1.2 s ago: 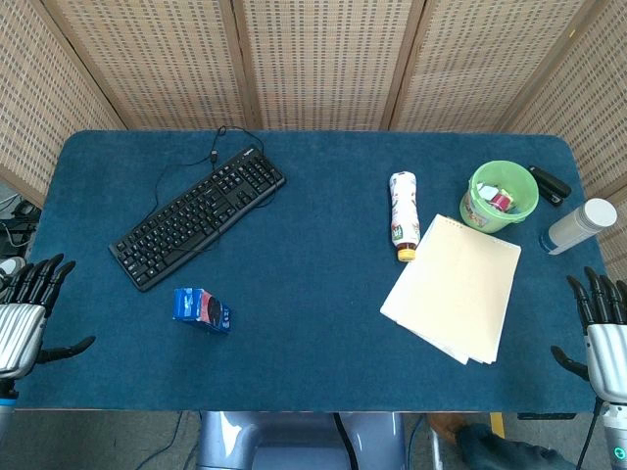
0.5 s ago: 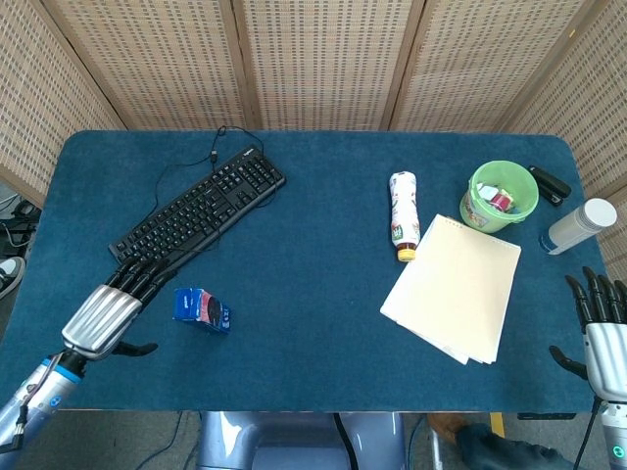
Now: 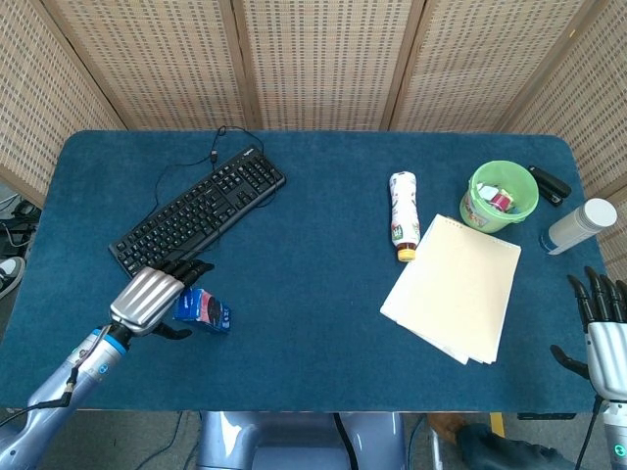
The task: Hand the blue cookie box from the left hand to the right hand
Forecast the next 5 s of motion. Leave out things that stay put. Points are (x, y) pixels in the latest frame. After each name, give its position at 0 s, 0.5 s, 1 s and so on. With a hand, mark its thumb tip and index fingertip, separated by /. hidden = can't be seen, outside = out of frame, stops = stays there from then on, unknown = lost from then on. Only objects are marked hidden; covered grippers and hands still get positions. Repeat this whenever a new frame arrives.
blue cookie box: (202, 310) (200, 313) (212, 295) (273, 260) (333, 242) (354, 245) (360, 253) (361, 258) (359, 258) (359, 257) (371, 255)
left robot hand: (191, 332)/(214, 265) (196, 329)/(203, 293) (204, 305)/(204, 272) (243, 263)/(238, 233) (304, 248)/(296, 223) (325, 250)/(318, 227) (331, 256)/(324, 234) (333, 260)/(325, 239) (332, 261)/(325, 240) (326, 261)/(320, 237) (304, 255)/(300, 215)
right robot hand: (552, 346)/(568, 275) (550, 346)/(566, 275) (541, 346)/(555, 275) (511, 322)/(518, 248) (473, 292)/(477, 214) (432, 289)/(423, 214) (398, 292)/(376, 222) (381, 287)/(351, 221) (376, 277)/(352, 224) (378, 271)/(363, 232) (389, 270)/(376, 230)

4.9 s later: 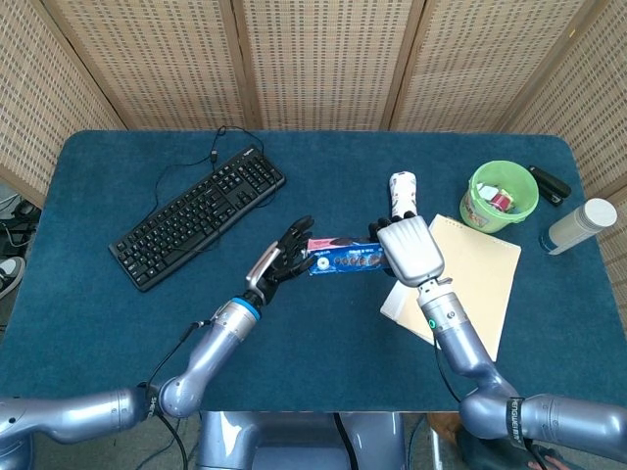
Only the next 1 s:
blue cookie box: (367, 255) (384, 255) (377, 261)
left robot hand: (315, 258)/(312, 220) (260, 244)/(248, 192) (118, 279)/(86, 206)
right robot hand: (385, 269)/(371, 230) (405, 271)/(393, 231) (393, 268)/(383, 238)

